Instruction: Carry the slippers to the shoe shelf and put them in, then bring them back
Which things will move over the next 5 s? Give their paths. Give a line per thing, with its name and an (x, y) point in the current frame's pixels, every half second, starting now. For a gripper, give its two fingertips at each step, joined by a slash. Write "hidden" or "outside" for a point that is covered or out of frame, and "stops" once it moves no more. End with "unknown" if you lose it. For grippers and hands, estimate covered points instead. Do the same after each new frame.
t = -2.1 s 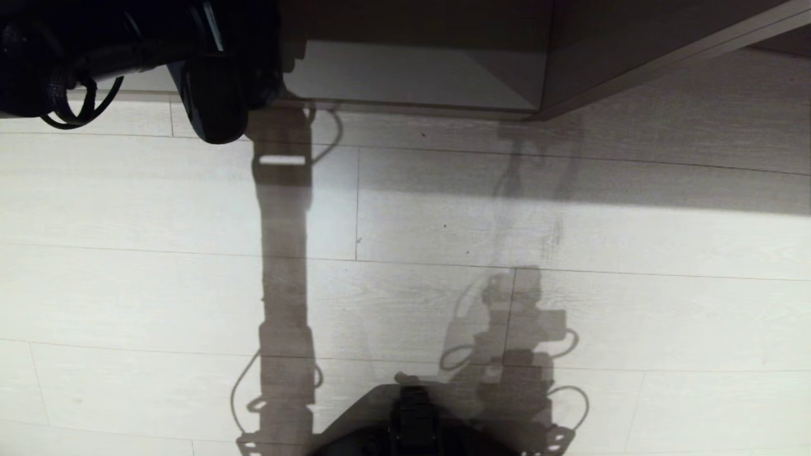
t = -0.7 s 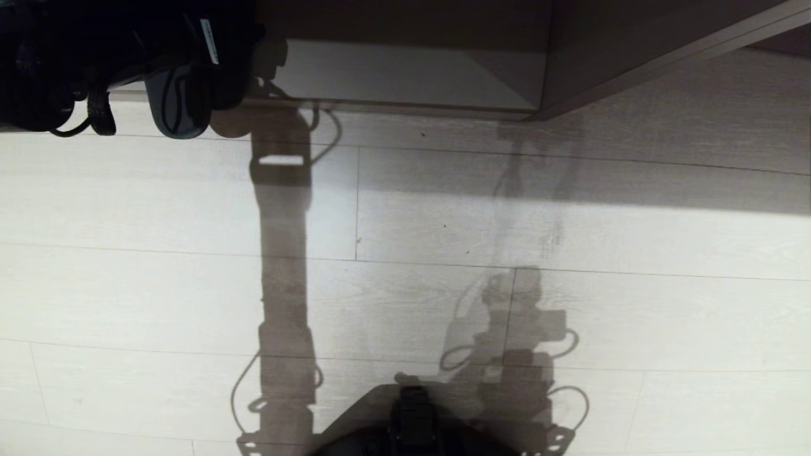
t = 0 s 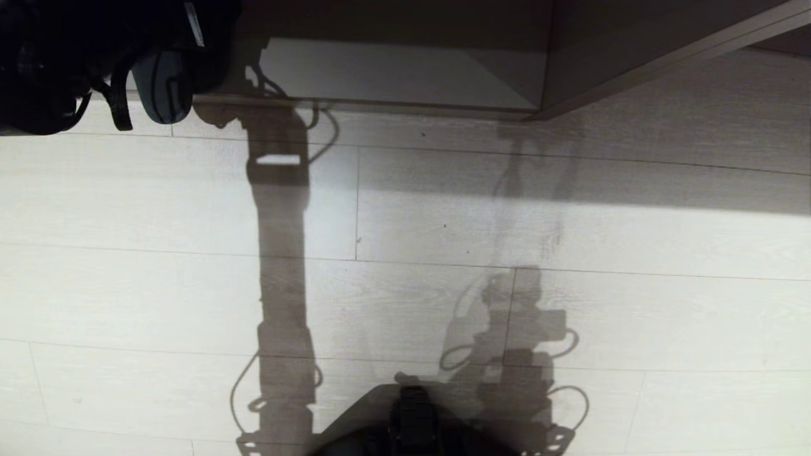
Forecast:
dark slipper: (172, 38) (171, 45) (172, 42) (188, 32) (202, 25) (201, 25) (200, 25) (190, 29) (175, 33) (171, 31) (169, 22)
dark slipper: (204, 24) (200, 28) (204, 24) (222, 17) (238, 13) (243, 15) (243, 15) (234, 18) (222, 21) (221, 20) (228, 16)
robot's left gripper: outside/(244, 3) (165, 6)/(239, 13) (153, 3)/(229, 5) outside outside outside outside outside (171, 8)/(242, 30) outside/(247, 17) outside

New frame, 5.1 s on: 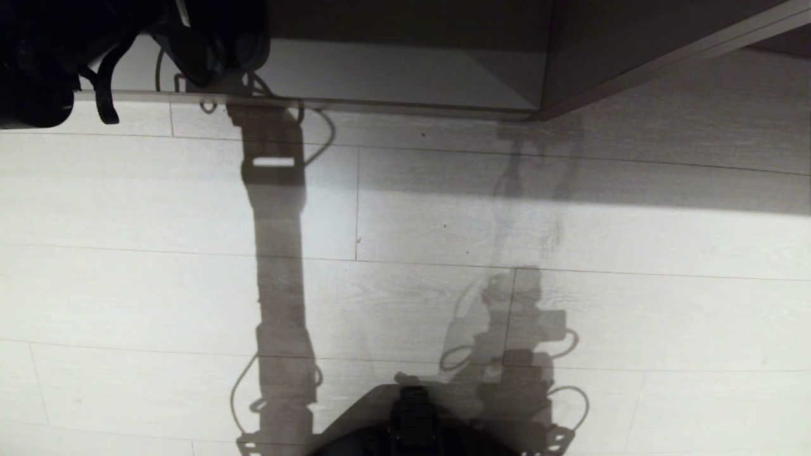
dark slipper: (169, 19) (155, 44) (147, 57) (142, 57) (125, 62) (113, 64) (115, 60) (117, 55) stops
dark slipper: (229, 15) (227, 21) (222, 28) (219, 29) (212, 33) (204, 34) (192, 31) (180, 28) (171, 23) stops
robot's left gripper: outside (150, 26)/(222, 27) (158, 50)/(224, 40) (145, 27)/(218, 29) (118, 53)/(198, 57) (113, 55)/(194, 64) (82, 41)/(168, 50) (76, 35)/(164, 40) (66, 23)/(155, 21) (51, 7)/(143, 3) (75, 37)/(162, 26)

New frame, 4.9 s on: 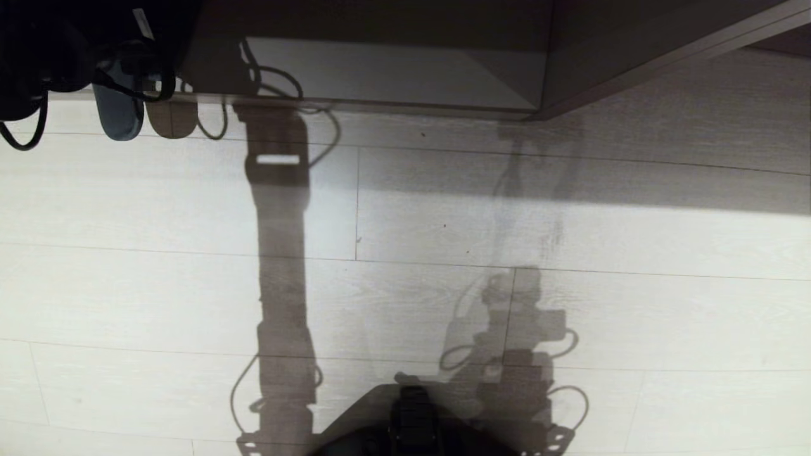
robot's left gripper: (72, 28)/(161, 20) (60, 18)/(152, 6) (70, 42)/(164, 32) (49, 78)/(151, 70) (28, 108)/(136, 99) outside/(111, 125) outside/(91, 217) outside outside outside outside

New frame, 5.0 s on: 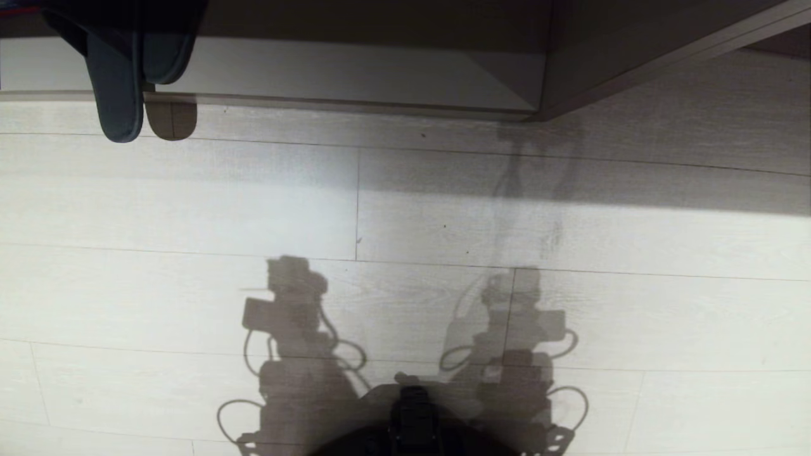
dark slipper: (113, 49) (113, 49) (119, 54) (153, 82) (187, 113) (213, 142) (231, 168) (244, 191) (257, 214) (266, 235) (273, 257)
dark slipper: (169, 19) (169, 19) (176, 24) (210, 52) (240, 89) (262, 121) (277, 148) (286, 172) (295, 196) (303, 220) (308, 242)

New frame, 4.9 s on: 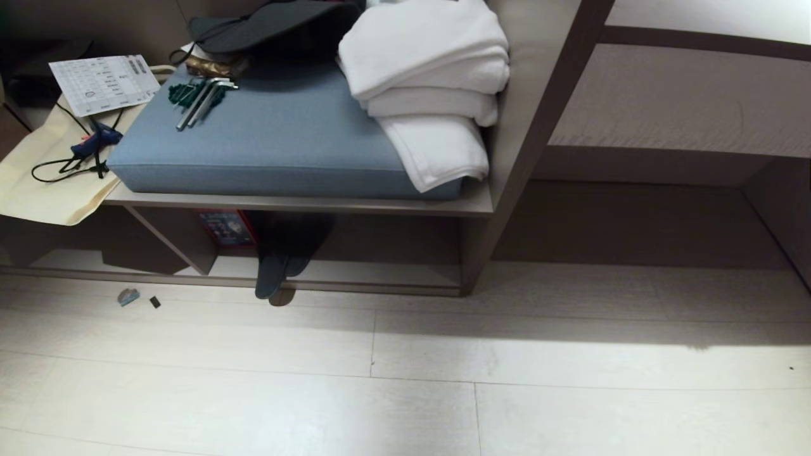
dark slipper: (272, 255) (279, 276) (283, 297) (288, 319) (289, 331) (290, 337) (305, 339) (328, 339) (352, 340) (378, 341) (402, 341)
dark slipper: (308, 239) (312, 261) (315, 283) (318, 305) (320, 317) (320, 322) (334, 324) (355, 324) (378, 325) (403, 325) (426, 324)

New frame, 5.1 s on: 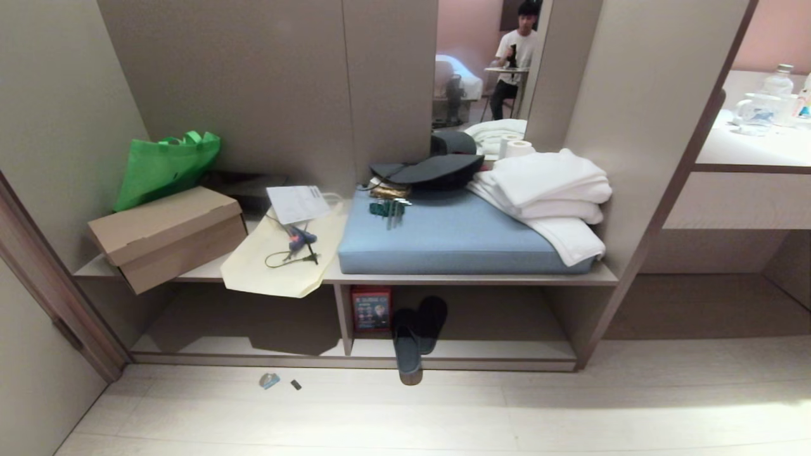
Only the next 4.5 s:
dark slipper: (405, 341) (432, 341) (454, 339) (459, 343) (462, 360) (468, 385) (469, 386) (469, 385) (470, 368) (472, 350)
dark slipper: (430, 324) (453, 324) (474, 324) (479, 327) (484, 343) (490, 362) (490, 363) (490, 362) (493, 344) (497, 325)

